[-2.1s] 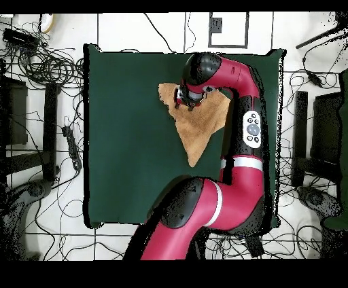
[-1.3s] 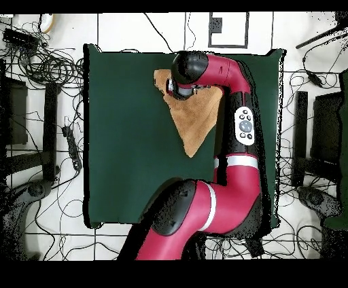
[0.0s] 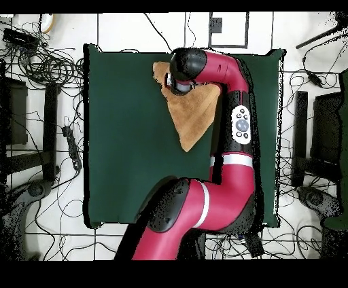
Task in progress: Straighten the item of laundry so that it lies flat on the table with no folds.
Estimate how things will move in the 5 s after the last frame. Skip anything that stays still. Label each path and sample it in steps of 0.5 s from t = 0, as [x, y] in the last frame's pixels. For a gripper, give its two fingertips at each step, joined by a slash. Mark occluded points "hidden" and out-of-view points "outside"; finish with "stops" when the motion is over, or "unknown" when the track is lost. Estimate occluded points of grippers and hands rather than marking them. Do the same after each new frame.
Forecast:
gripper: [172, 88]/[182, 89] [168, 82]/[178, 83] [168, 81]/[178, 83] [170, 90]/[181, 92] [186, 91]/[198, 94] [208, 88]/[219, 91] [202, 84]/[213, 88] [195, 86]/[205, 89] [195, 87]/[204, 90] [199, 89]/[208, 92] [204, 99]/[213, 102]

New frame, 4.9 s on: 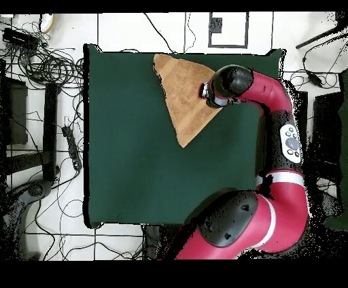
tan folded towel: [190, 93] [192, 95] [193, 97] [194, 97] [194, 97] [194, 97] [194, 97] [194, 97] [195, 96] [198, 95] [211, 95]
gripper: [202, 97]/[212, 99] [211, 111]/[221, 113] [214, 117]/[223, 118] [215, 119]/[225, 120] [215, 123]/[225, 123] [214, 124]/[225, 124] [201, 95]/[212, 96] [188, 97]/[198, 98] [190, 93]/[199, 95] [194, 92]/[203, 94] [208, 93]/[218, 94]

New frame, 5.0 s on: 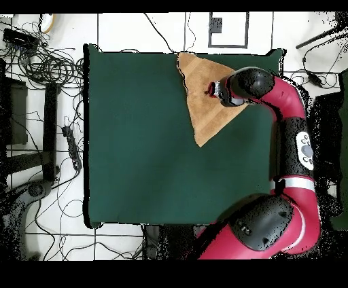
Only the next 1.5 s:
gripper: [209, 93]/[218, 94] [210, 99]/[219, 99] [198, 109]/[208, 108] [192, 119]/[202, 117]

